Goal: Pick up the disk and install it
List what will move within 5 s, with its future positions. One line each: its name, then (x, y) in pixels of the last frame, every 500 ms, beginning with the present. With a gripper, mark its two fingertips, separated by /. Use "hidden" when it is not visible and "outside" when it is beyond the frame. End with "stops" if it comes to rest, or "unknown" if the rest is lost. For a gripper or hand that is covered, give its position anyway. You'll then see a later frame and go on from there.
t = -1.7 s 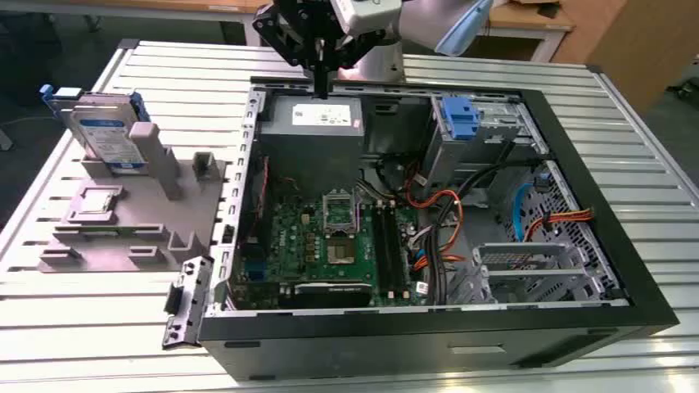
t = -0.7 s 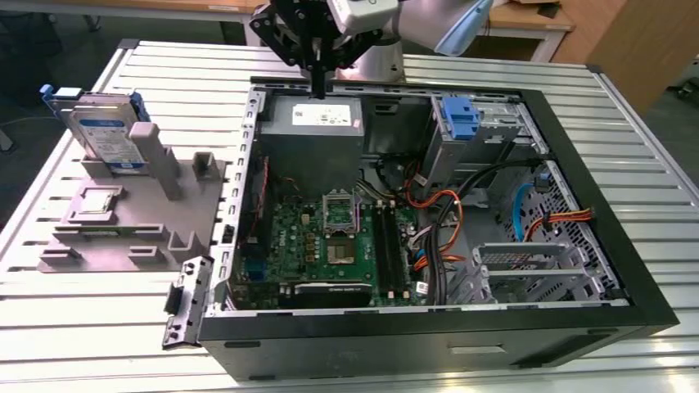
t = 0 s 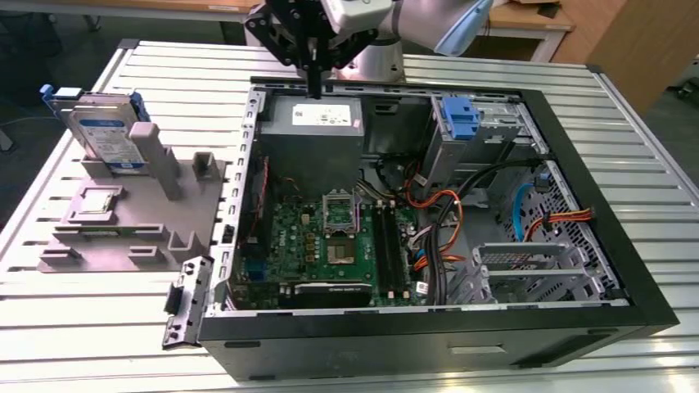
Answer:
gripper: (318, 95)/(318, 95) (316, 95)/(316, 95) (316, 95)/(316, 95) (312, 95)/(312, 95) (305, 95)/(305, 95) (303, 95)/(303, 94) (293, 95)/(293, 95) (288, 95)/(288, 95) (286, 95)/(286, 95) stops

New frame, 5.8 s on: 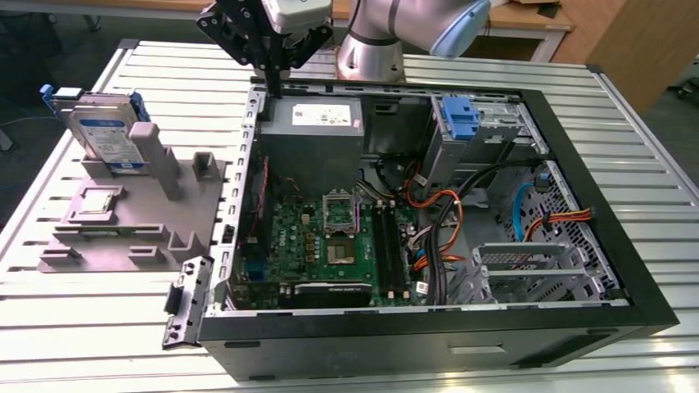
gripper: (280, 95)/(279, 95) (279, 95)/(278, 95) (278, 95)/(277, 95) (276, 95)/(276, 95) (268, 95)/(268, 95) (265, 95)/(265, 95) stops

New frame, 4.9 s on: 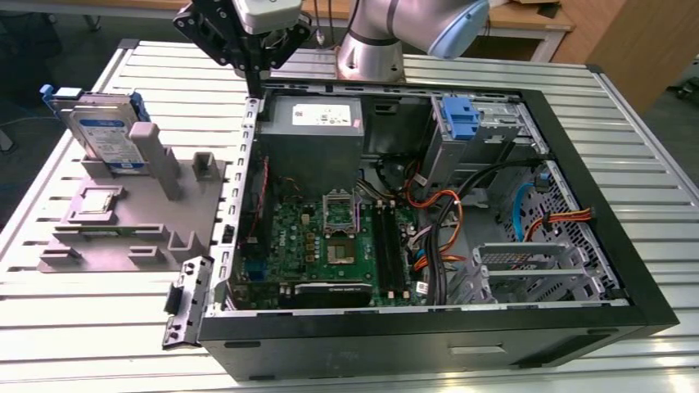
gripper: (261, 95)/(261, 95) (256, 95)/(255, 95) (250, 95)/(250, 95) (249, 95)/(249, 95) (247, 95)/(247, 95) (243, 95)/(243, 95) (242, 95)/(241, 95) (240, 95)/(240, 95) stops

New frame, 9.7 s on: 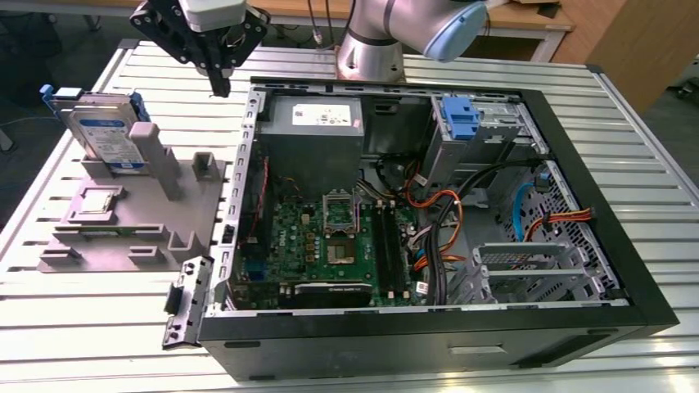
gripper: (226, 93)/(226, 93) (221, 93)/(221, 93) (213, 92)/(213, 92) (200, 91)/(200, 91) (186, 91)/(186, 91) (173, 90)/(173, 90) (161, 90)/(161, 90) (150, 89)/(149, 89) (139, 88)/(139, 88) (130, 87)/(130, 87) (121, 86)/(121, 86)

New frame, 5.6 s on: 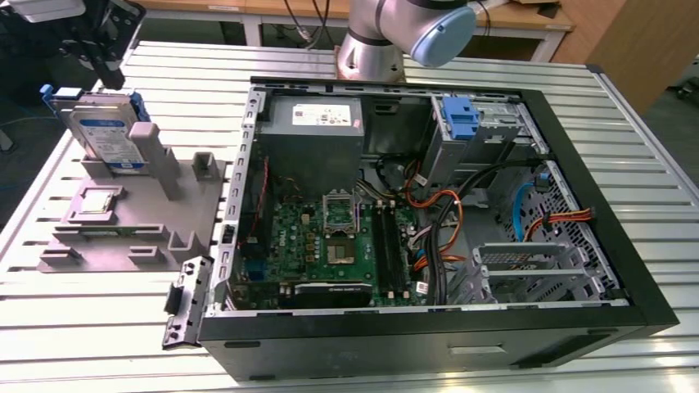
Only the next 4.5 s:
gripper: (119, 86)/(119, 86) (119, 86)/(118, 86) (116, 85)/(116, 85) (108, 84)/(108, 84) (99, 82)/(99, 82) (87, 79)/(87, 79) (73, 77)/(73, 77) (69, 74)/(69, 74) (62, 74)/(62, 74) (62, 74)/(62, 74)

